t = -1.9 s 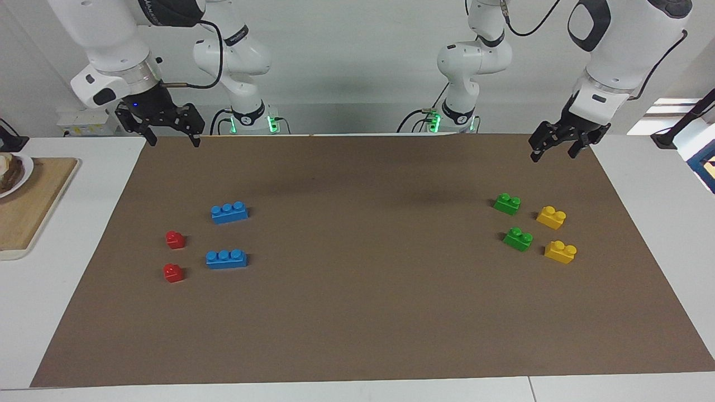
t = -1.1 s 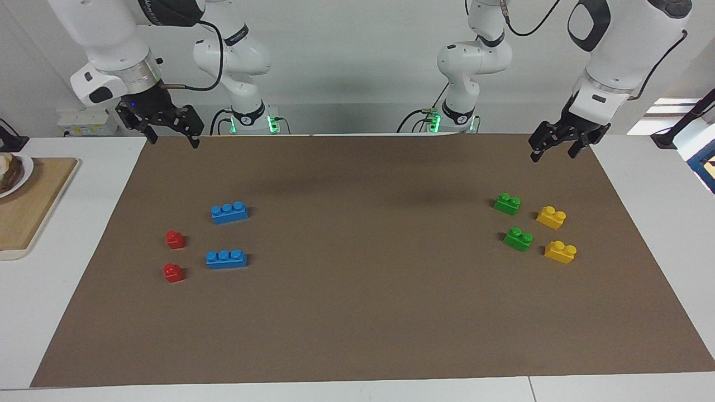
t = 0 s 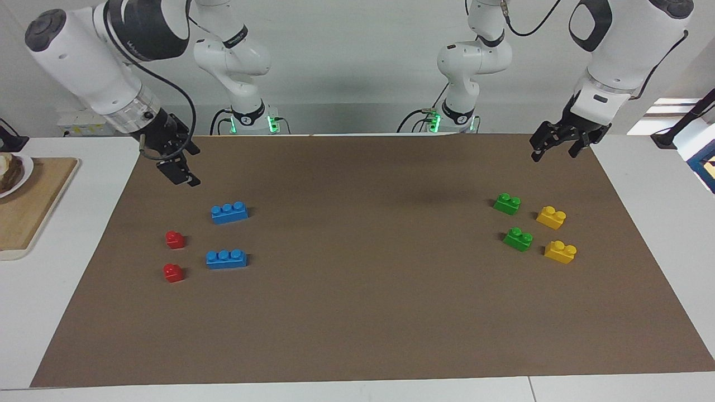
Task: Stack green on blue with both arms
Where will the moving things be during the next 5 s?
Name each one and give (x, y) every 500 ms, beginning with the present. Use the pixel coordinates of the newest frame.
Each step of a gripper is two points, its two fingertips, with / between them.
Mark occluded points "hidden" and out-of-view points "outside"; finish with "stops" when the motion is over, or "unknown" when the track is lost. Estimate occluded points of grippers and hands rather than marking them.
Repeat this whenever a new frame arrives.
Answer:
long blue brick: (227, 259) (227, 259) (227, 259) (227, 259) (227, 259) (227, 259) (227, 259) (227, 260) (233, 260) (262, 256) (324, 247)
green brick: (518, 239) (518, 239) (518, 239) (518, 239) (518, 239) (518, 239) (518, 239) (519, 239) (521, 237) (505, 227) (458, 208)
robot's left gripper: (537, 158)/(572, 154) (536, 167)/(566, 158) (527, 193)/(540, 174) (520, 220)/(530, 200) (526, 236)/(532, 214) (524, 247)/(529, 225) (520, 251)/(525, 230) (523, 248)/(524, 240) (526, 246)/(527, 236) (504, 229)/(502, 218) (455, 211)/(452, 200)
robot's right gripper: (197, 153)/(197, 182) (193, 189)/(190, 219) (198, 210)/(196, 241) (208, 230)/(204, 260) (211, 242)/(206, 272) (215, 251)/(210, 280) (218, 254)/(214, 280) (220, 262)/(219, 273) (231, 259)/(229, 270) (301, 238)/(302, 249) (344, 240)/(344, 250)

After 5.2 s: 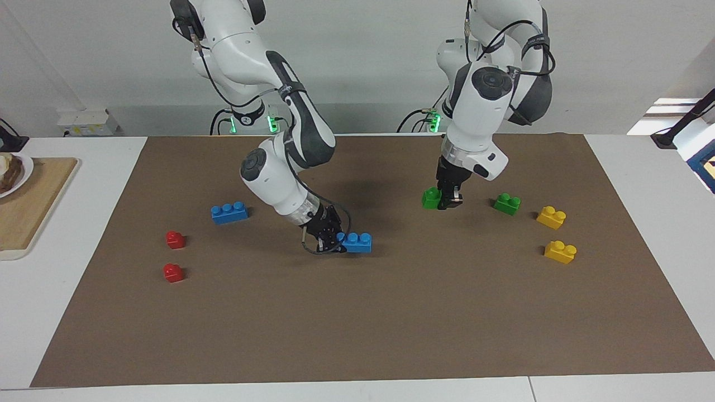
green brick: (436, 199) (400, 201) (379, 210) (372, 217) (372, 221) (373, 223) (373, 226) (373, 231) stops
robot's left gripper: (438, 209)/(435, 199) (407, 210)/(404, 201) (384, 220)/(382, 211) (374, 228)/(373, 219) (377, 232)/(376, 223) (377, 235)/(376, 225) (378, 241)/(377, 232) (379, 242)/(377, 229) (394, 235)/(393, 210) (445, 234)/(442, 207) (488, 225)/(496, 200)
robot's right gripper: (346, 241)/(345, 251) (353, 238)/(352, 248) (356, 238)/(355, 248) (357, 238)/(357, 248) (358, 238)/(358, 247) (358, 238)/(358, 248) (358, 239)/(358, 248) (358, 239)/(358, 248) (355, 235)/(356, 253) (325, 237)/(325, 261) (280, 235)/(282, 260)

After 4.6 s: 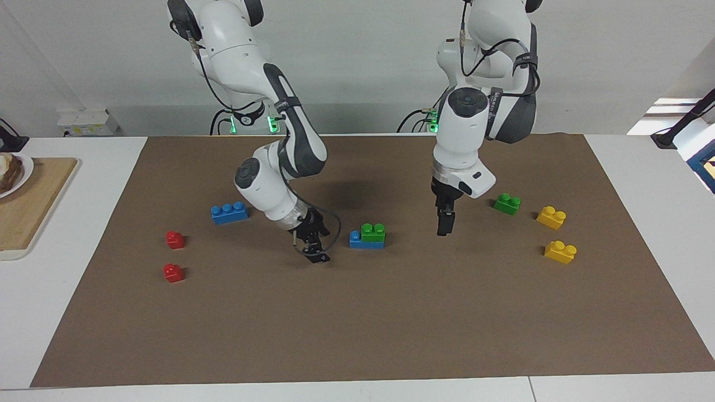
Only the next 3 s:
robot's left gripper: (457, 232)/(458, 205) (502, 220)/(514, 196) (542, 187)/(571, 174) (539, 165)/(573, 158) (536, 158)/(572, 153) stops
robot's right gripper: (310, 237)/(309, 262) (269, 235)/(273, 259) (232, 217)/(253, 233) (184, 167)/(221, 170) (148, 142)/(188, 143) stops

